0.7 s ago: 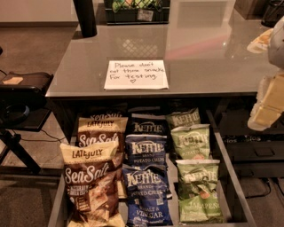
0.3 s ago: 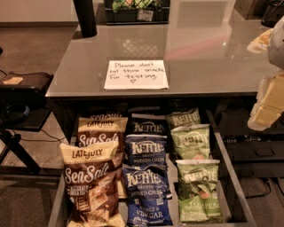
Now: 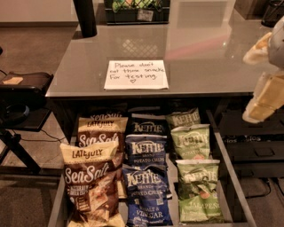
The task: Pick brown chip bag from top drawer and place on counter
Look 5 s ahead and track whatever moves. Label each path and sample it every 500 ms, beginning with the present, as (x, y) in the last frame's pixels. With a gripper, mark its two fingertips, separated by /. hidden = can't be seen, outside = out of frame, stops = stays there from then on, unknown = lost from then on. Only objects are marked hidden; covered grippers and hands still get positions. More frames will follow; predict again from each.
robot gripper: (245, 118)/(244, 60) (219, 110)/(220, 87) (209, 108)/(212, 97) (200, 112)/(203, 103) (174, 126)/(177, 119) (150, 133)/(153, 127) (126, 141)/(130, 136) (119, 149)/(122, 143) (111, 157)/(114, 150) (105, 163)/(108, 152) (101, 166)/(107, 147)

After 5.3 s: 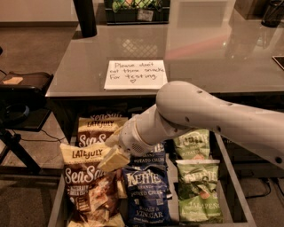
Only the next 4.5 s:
brown chip bag: (93, 187) (93, 187) (93, 187) (93, 187) (93, 187) (93, 188) (93, 188) (94, 186) (93, 180) (91, 171)
robot gripper: (99, 168)/(106, 143) (97, 174)/(105, 139) (95, 179)/(104, 134) (95, 180)/(102, 135) (94, 183)/(100, 138) (93, 184)/(97, 151) (91, 181)/(94, 169) (91, 175)/(94, 167) (91, 168)/(94, 161) (90, 159)/(93, 153)

